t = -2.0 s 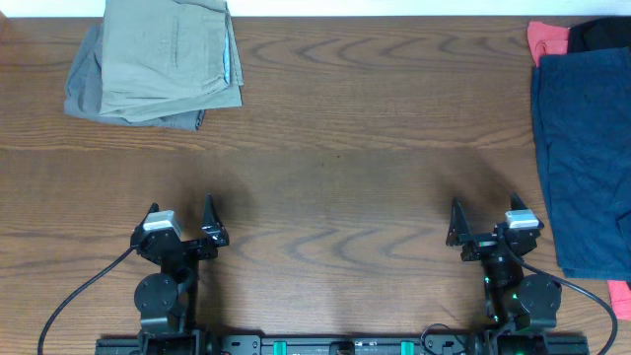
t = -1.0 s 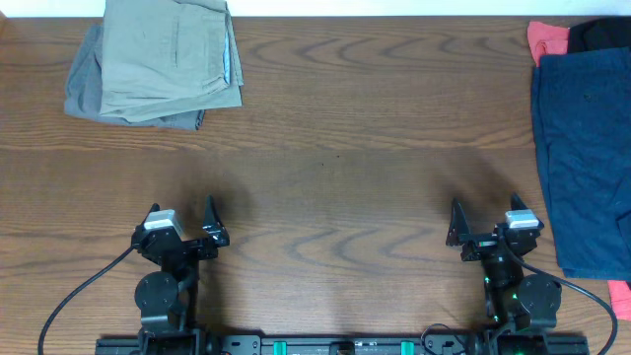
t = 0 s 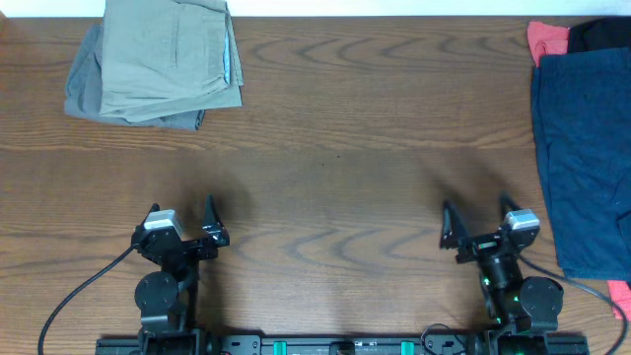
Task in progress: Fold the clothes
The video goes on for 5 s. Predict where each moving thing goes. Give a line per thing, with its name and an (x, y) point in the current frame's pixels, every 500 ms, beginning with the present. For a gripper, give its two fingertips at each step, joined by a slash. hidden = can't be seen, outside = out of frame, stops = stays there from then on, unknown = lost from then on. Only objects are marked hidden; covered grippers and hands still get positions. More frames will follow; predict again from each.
dark blue shorts: (595, 164) (595, 164) (595, 164) (595, 164) (595, 164) (595, 164) (595, 164) (595, 164) (595, 164) (597, 162) (570, 153)
robot's right gripper: (448, 201)/(498, 192) (430, 214)/(449, 205) (459, 187)/(490, 182) (489, 93)/(538, 112) (511, 62)/(566, 71) (524, 91)/(572, 83) (524, 98)/(569, 91) (539, 99)/(572, 101) (547, 100)/(555, 102) (568, 85)/(568, 85) (536, 53)/(536, 53)

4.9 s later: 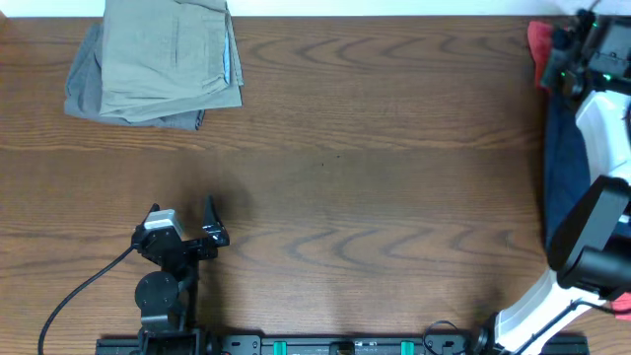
dark blue shorts: (594, 150) (474, 164) (379, 184) (363, 189) (363, 189) (363, 189) (363, 189) (363, 189) (364, 188) (372, 180) (378, 176)
robot's right gripper: (560, 62)/(560, 62) (395, 88)/(395, 88) (279, 178)/(291, 169) (347, 171)/(391, 160) (403, 184)/(451, 175) (411, 189)/(448, 184) (418, 194)/(438, 192) (432, 191)/(432, 191) (459, 168)/(459, 168) (474, 139)/(474, 139) (482, 119)/(499, 121)

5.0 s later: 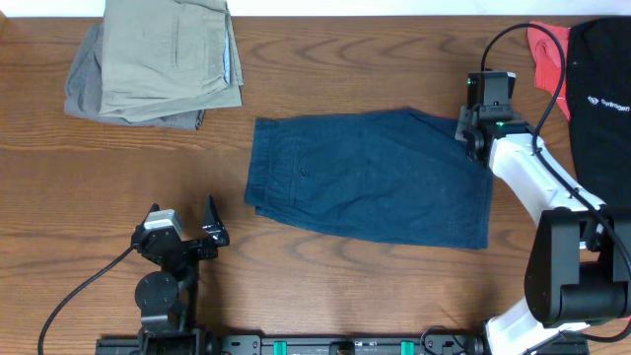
robot's left gripper: (159, 204)/(209, 197) (158, 204)/(209, 197) (158, 204)/(209, 197) (158, 204)/(209, 197) (158, 204)/(209, 197) (158, 204)/(209, 197) (158, 204)/(209, 197) (170, 204)/(215, 195) (188, 204)/(229, 198) (195, 175)/(240, 163) (238, 177)/(274, 167)
robot's right gripper: (482, 119)/(499, 121) (458, 139)/(460, 139) (461, 148)/(463, 148) (466, 144)/(467, 144) (475, 126)/(507, 130) (526, 77)/(584, 89) (552, 95)/(609, 112) stops

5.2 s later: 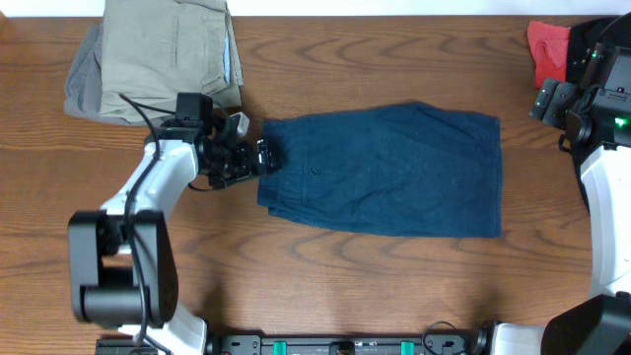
dark blue shorts: (387, 171) (387, 171) (378, 172) (361, 174) (343, 176) (297, 168) (310, 168) (324, 171) (330, 176) (336, 181) (346, 189)
robot's left gripper: (246, 173)/(280, 165) (259, 170)/(290, 162) (288, 172)/(313, 166) (291, 176)/(292, 176) (236, 189)/(237, 188) (201, 139)/(202, 139) (254, 126)/(255, 126) (304, 129)/(305, 129) (326, 143)/(326, 143) (341, 153)/(342, 153) (369, 168)/(370, 168)

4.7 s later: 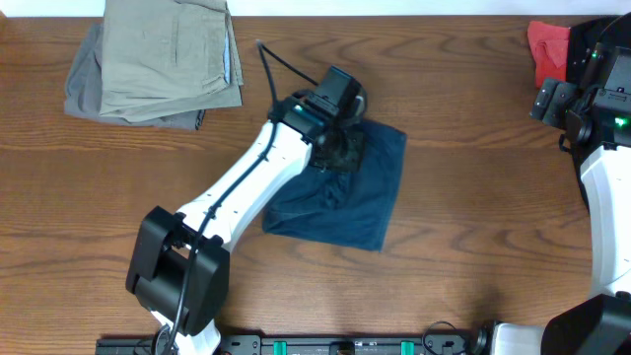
dark blue shorts: (339, 183) (352, 193) (356, 199) (356, 200) (355, 200) (362, 201) (364, 197) (366, 194) stops
robot's left gripper: (353, 159)/(355, 160) (371, 177)/(372, 178) (363, 203)/(369, 205) (366, 212)/(375, 215) (344, 192)/(353, 195) (369, 214)/(372, 215) (404, 203)/(407, 204) (350, 154)/(353, 153) (304, 157)/(305, 157) (293, 186)/(294, 186) (317, 227)/(318, 227)

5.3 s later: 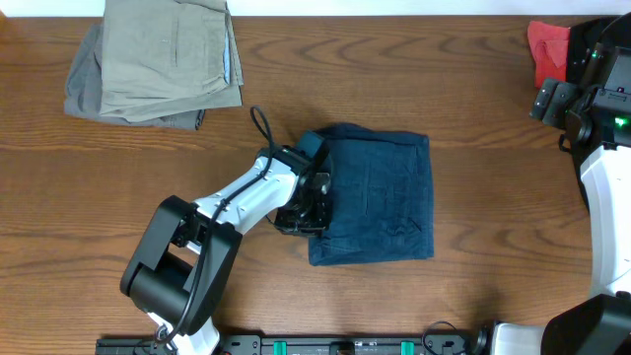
robot's left gripper: (320, 238)/(320, 238) (316, 231)/(317, 231) (345, 251)/(346, 251) (343, 255)/(344, 255) (360, 245)/(361, 246) (369, 252)/(370, 252) (366, 197)/(367, 198) (362, 163)/(363, 163) (356, 152)/(366, 154) (308, 218)/(351, 223) (353, 258)/(356, 259)

